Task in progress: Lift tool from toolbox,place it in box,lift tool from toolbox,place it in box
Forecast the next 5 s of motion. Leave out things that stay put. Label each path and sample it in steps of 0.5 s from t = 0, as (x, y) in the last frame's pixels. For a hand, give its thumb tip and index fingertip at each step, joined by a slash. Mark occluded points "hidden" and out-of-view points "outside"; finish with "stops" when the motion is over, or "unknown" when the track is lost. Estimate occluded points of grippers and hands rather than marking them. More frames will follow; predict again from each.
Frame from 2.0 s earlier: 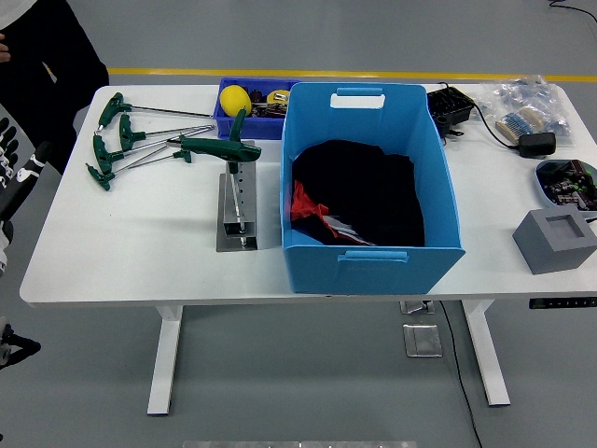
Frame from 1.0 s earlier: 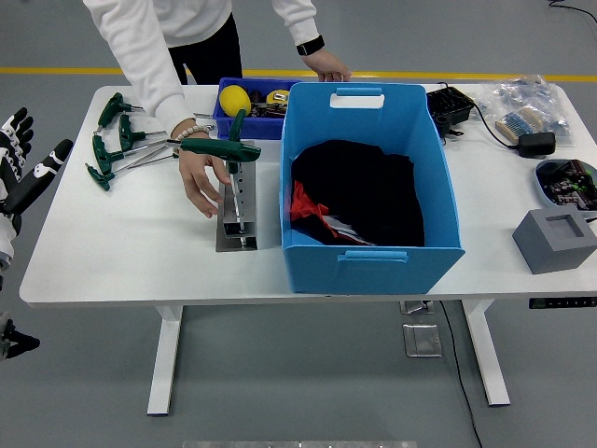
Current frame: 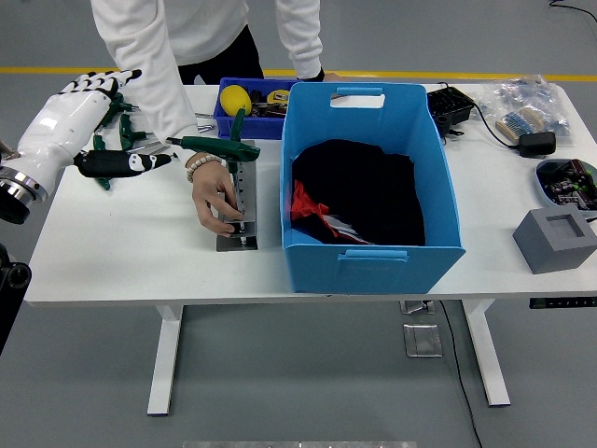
large green T-handle hex key: (225, 171) (224, 171) (224, 171) (224, 171) (224, 171) (222, 171) (219, 170) (216, 163) (211, 145) (201, 110) (210, 63)
white and black robot hand: (170, 159)/(140, 72) (222, 189)/(212, 107) (240, 194)/(243, 123) (244, 193)/(239, 139) (242, 194)/(232, 145) (242, 192)/(227, 148) (245, 185)/(223, 147) (245, 173)/(219, 137) (235, 145)/(211, 115) (222, 107)/(198, 79) (231, 60)/(205, 28)
human hand with bracelet on the left: (236, 209)/(242, 217) (235, 209)/(241, 217) (235, 209)/(241, 217) (235, 209)/(241, 217) (235, 209)/(241, 217) (235, 209)/(240, 217) (234, 206)/(237, 220) (235, 200)/(230, 219) (231, 197)/(221, 219) (227, 197)/(213, 218) (212, 185)/(202, 209)

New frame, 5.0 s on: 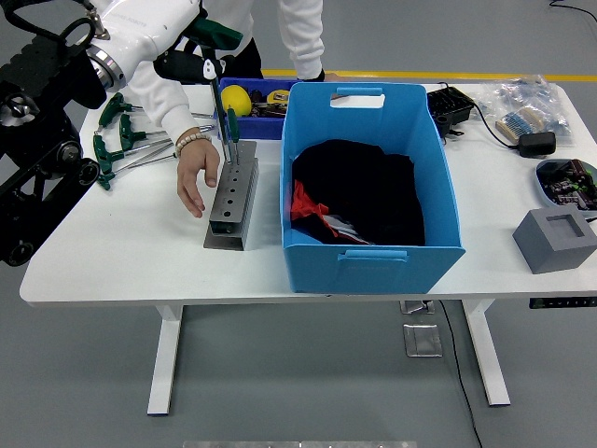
large green T-handle hex key: (210, 63) (295, 62) (326, 138) (340, 159) (347, 183) (313, 174) (292, 191) (295, 189) (308, 179) (359, 229) (358, 227)
white and black robot hand: (231, 60)/(205, 28) (319, 54)/(290, 19) (349, 134)/(331, 105) (362, 158)/(348, 131) (358, 185)/(361, 151) (357, 165)/(356, 125) (368, 164)/(369, 123) (359, 168)/(360, 126) (313, 150)/(312, 110) (273, 125)/(265, 86) (248, 132)/(234, 94)
human hand with bracelet on the left: (212, 185)/(202, 209) (231, 133)/(224, 155) (244, 161)/(237, 163) stops
human hand with watch on the right: (319, 86)/(340, 88) (319, 86)/(340, 88) (319, 86)/(340, 88) (319, 86)/(340, 88) (319, 84)/(340, 87) (265, 71)/(270, 81) (362, 79)/(373, 85) (339, 150)/(350, 172) (338, 193)/(340, 203) (347, 189)/(365, 199) (331, 79)/(339, 119)

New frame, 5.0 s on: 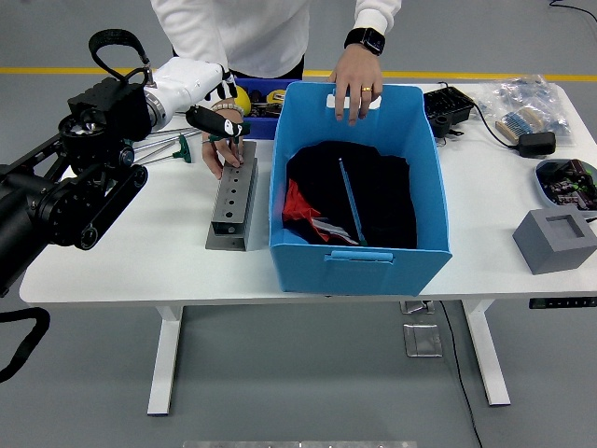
white and black robot hand: (248, 132)/(234, 94) (232, 138)/(214, 101) (214, 126)/(188, 113) (190, 130)/(187, 149) (203, 140)/(219, 164) (198, 132)/(224, 159) (199, 126)/(223, 155) (206, 119)/(229, 147) (203, 112)/(230, 141) (208, 110)/(234, 140) (210, 106)/(235, 139)
human hand with bracelet on the left: (242, 161)/(238, 166) (243, 163)/(240, 168) (243, 163)/(240, 168) (243, 163)/(239, 168) (243, 163)/(239, 167) (243, 163)/(239, 167) (243, 163)/(239, 167) (243, 162)/(238, 167) (243, 163)/(238, 167) (243, 164)/(238, 169) (175, 96)/(170, 104)
human hand with watch on the right: (331, 79)/(339, 119) (308, 86)/(349, 99) (340, 86)/(362, 91) stops

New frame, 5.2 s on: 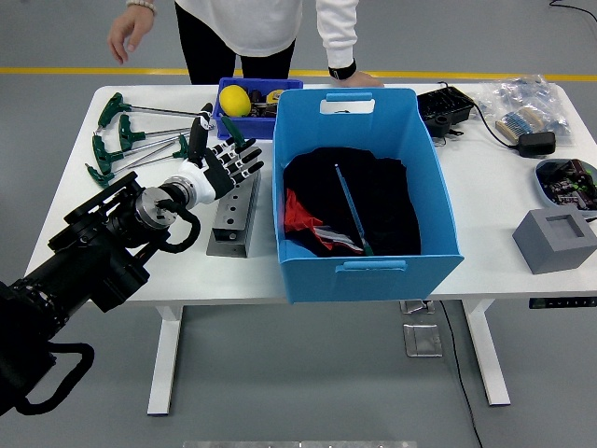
small green T-handle hex key: (235, 138) (239, 136) (249, 115) (247, 78) (319, 65) (357, 148) (359, 180) (355, 200) (362, 240) stops
white and black robot hand: (210, 105)/(235, 139) (215, 98)/(241, 133) (218, 75)/(247, 114) (209, 34)/(257, 65) (283, 12)/(332, 52) (360, 106)/(374, 136) (387, 165)/(374, 167) (373, 183)/(351, 161) (366, 172)/(346, 127) (346, 132)/(329, 83) (282, 102)/(266, 64)
human hand with bracelet on the left: (130, 50)/(125, 61) outside (127, 6)/(122, 8) (45, 4)/(40, 9) outside outside outside outside outside outside outside
human hand with watch on the right: (342, 89)/(364, 91) (350, 42)/(354, 49) (271, 12)/(275, 21) outside (7, 34)/(2, 46) outside outside outside outside outside outside

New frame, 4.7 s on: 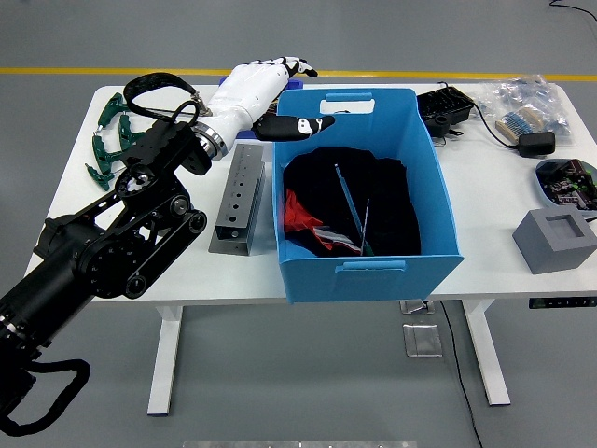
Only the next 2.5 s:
white and black robot hand: (333, 119)/(316, 74) (256, 93)/(241, 60) (169, 79)/(157, 61) (107, 120)/(102, 114) (93, 146)/(95, 145) (96, 143)/(104, 147)

